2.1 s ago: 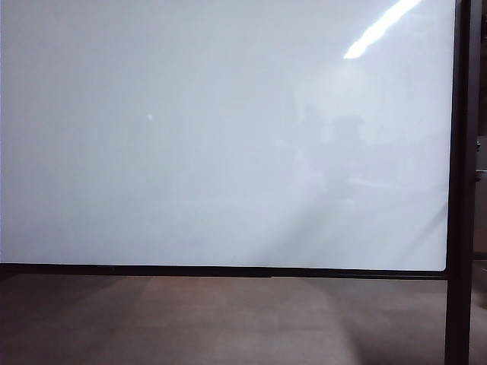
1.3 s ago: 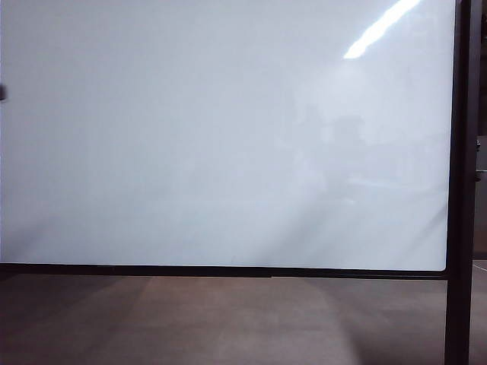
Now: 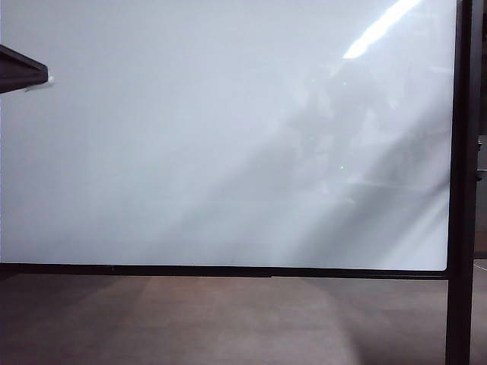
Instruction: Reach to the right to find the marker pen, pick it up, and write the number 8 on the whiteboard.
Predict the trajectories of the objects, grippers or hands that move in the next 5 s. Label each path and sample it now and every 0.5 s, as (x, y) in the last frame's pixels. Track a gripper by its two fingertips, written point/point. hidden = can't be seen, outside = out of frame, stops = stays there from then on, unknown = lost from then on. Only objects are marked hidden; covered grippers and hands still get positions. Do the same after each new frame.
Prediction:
robot's left gripper: (44, 29)/(44, 29) (44, 35)/(44, 35) (44, 35)/(44, 35) (44, 35)/(44, 35) (44, 35)/(44, 35) (44, 35)/(44, 35) (26, 48)/(26, 48) outside outside outside outside
robot's right gripper: outside (475, 134)/outside (471, 151)/outside (476, 161)/outside (477, 164)/outside (485, 154)/outside outside outside outside outside outside

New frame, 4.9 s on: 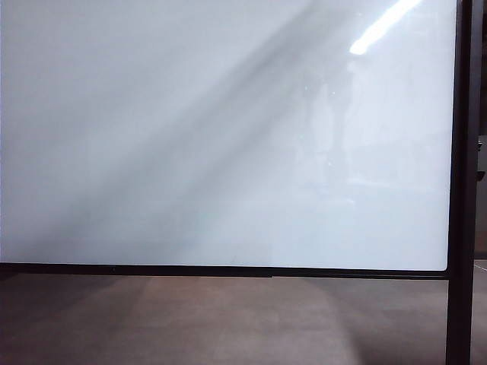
marker pen: hidden hidden hidden hidden hidden (307, 12) (308, 34) (316, 43) (338, 40) (368, 36) hidden
robot's right gripper: outside outside outside outside outside outside/(313, 3) (308, 29)/(313, 32) (312, 35)/(317, 38) (340, 34)/(345, 36) (360, 21)/(366, 24) outside

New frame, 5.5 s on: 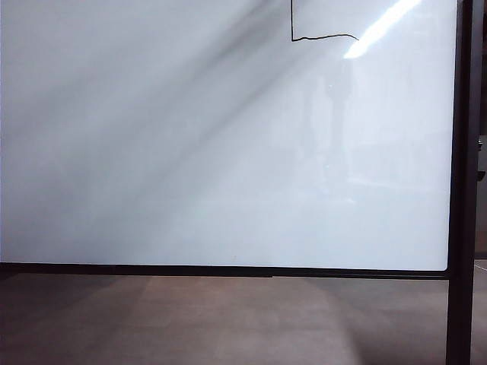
marker pen: hidden hidden hidden hidden (364, 13) (364, 20) hidden (308, 3) hidden (318, 5) (345, 4)
robot's right gripper: outside outside outside outside outside (365, 32)/(371, 34) outside outside outside outside/(328, 1) outside/(356, 1)

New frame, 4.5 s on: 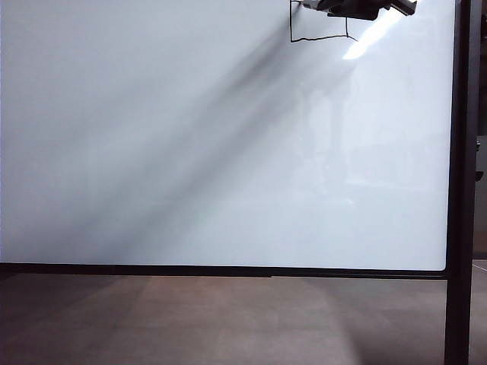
marker pen: (317, 5) (345, 4) (357, 4) hidden hidden hidden hidden hidden hidden hidden hidden
robot's right gripper: outside/(327, 1) outside/(355, 0) (363, 0)/(368, 3) outside outside outside outside outside outside outside outside

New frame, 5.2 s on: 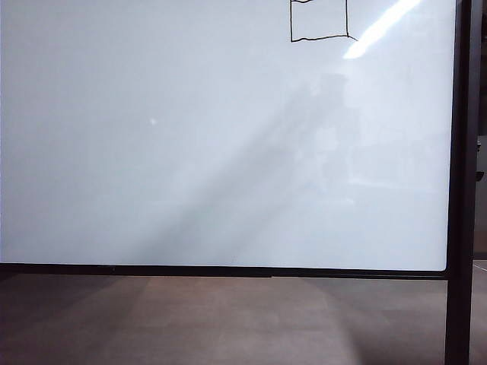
marker pen: hidden hidden (460, 34) (463, 41) (460, 60) hidden hidden hidden hidden hidden hidden
robot's right gripper: outside (465, 7)/(472, 11) (469, 45)/(476, 49) (474, 27)/(481, 31) (472, 53)/(479, 57) outside outside outside outside outside outside

